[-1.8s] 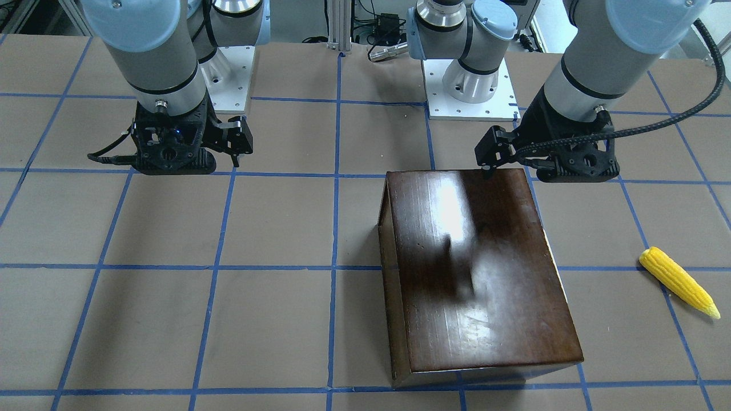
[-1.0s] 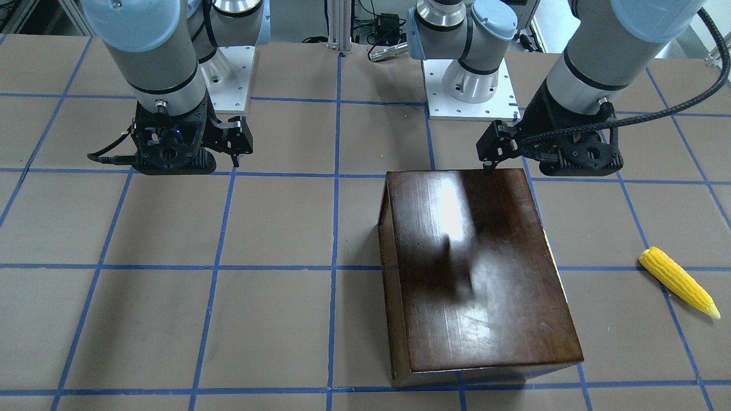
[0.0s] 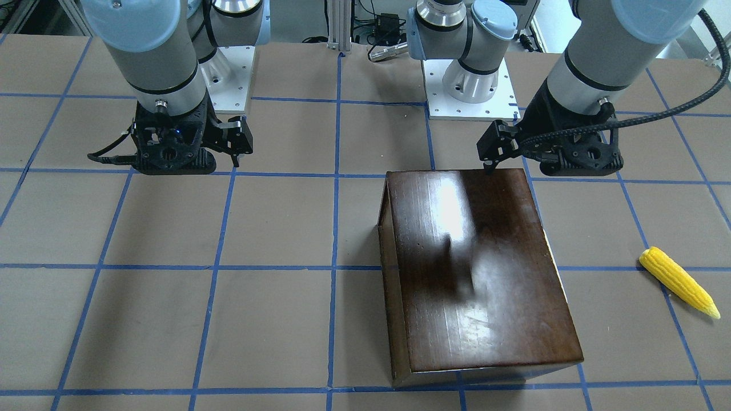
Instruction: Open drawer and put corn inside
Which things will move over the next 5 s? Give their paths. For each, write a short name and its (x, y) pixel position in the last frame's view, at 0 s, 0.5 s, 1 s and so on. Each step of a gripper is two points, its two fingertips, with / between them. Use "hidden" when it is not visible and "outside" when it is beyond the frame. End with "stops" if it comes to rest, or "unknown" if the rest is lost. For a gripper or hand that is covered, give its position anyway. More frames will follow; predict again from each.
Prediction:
robot's left gripper: (540, 170)/(487, 170) (542, 170)/(489, 171) (569, 177)/(517, 180) (617, 194)/(567, 201) (646, 221)/(602, 223) (641, 253)/(598, 249) (613, 267)/(575, 261) (596, 277)/(561, 270) (581, 280)/(549, 274) (572, 280)/(542, 274) (569, 281)/(539, 276)

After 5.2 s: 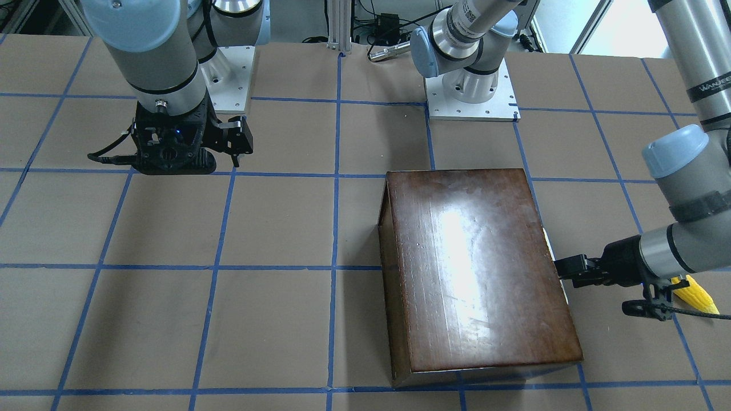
dark wooden cabinet: (474, 275) (474, 275) (474, 275) (474, 275) (474, 275) (474, 275) (478, 275) (483, 275) (493, 276) (500, 277) (503, 277)
light wooden drawer with dark front: (487, 272) (495, 272) (503, 272) (510, 272) (517, 272) (524, 272) (533, 272) (543, 272) (554, 272) (562, 272) (569, 272)
robot's left gripper: (570, 283)/(540, 278) (577, 284)/(547, 279) (590, 284)/(560, 279) (599, 287)/(568, 283) (603, 289)/(571, 283) (616, 287)/(584, 282) (630, 291)/(597, 286) (640, 293)/(607, 288) (653, 293)/(619, 287) (664, 294)/(628, 288) (676, 293)/(639, 287)

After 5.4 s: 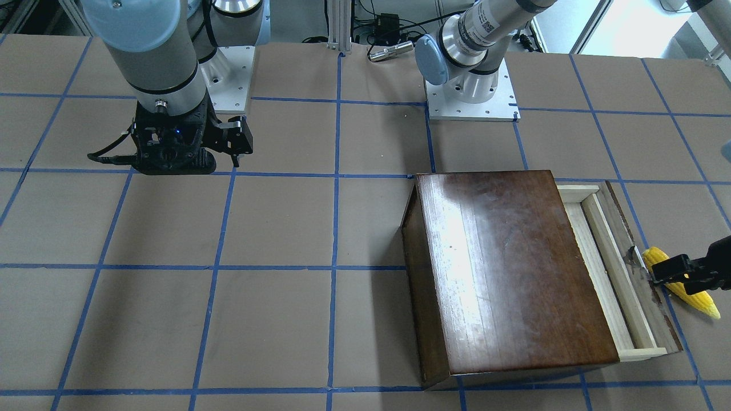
yellow corn cob: (680, 282) (680, 282) (680, 282) (680, 282) (680, 282) (680, 282) (693, 282) (714, 281) (702, 277) (689, 273) (668, 270)
robot's left gripper: (683, 291)/(645, 285) (713, 281)/(675, 279) outside/(701, 285) (717, 268)/(688, 287) (702, 264)/(674, 284) (684, 269)/(663, 286) (677, 274)/(667, 283) (716, 278)/(703, 286) outside (710, 259)/(696, 260) (654, 260)/(641, 260)

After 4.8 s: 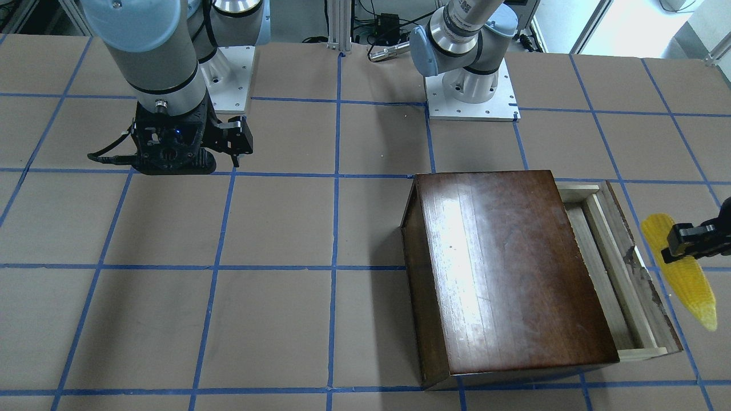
yellow corn cob: (681, 271) (650, 269) (620, 268) (599, 266) (591, 264) stops
robot's left gripper: (676, 259)/(663, 258) (627, 259)/(615, 259) (605, 256)/(594, 255) (609, 258)/(587, 257) (635, 255)/(590, 252) (624, 243)/(570, 237) (562, 210)/(507, 207) (544, 181)/(492, 177) (546, 171)/(493, 170) (538, 172)/(486, 170) (535, 172)/(482, 170)

